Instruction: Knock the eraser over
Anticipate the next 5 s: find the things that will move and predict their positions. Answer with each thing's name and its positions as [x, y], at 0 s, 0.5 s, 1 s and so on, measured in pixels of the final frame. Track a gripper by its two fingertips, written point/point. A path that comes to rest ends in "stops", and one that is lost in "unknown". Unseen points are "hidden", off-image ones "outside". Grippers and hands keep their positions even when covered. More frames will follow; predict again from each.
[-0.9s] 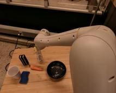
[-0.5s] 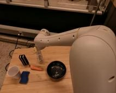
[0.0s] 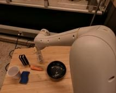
robot's right gripper: [34, 53]/[44, 46] [34, 53]/[44, 46] [34, 53]/[44, 46] [32, 51]/[42, 43] [21, 46]/[30, 35] [15, 57]/[24, 45] [16, 59]/[21, 51] [16, 55]/[17, 53] [17, 53]/[17, 52] [23, 56]/[24, 55] [27, 63]/[27, 62]

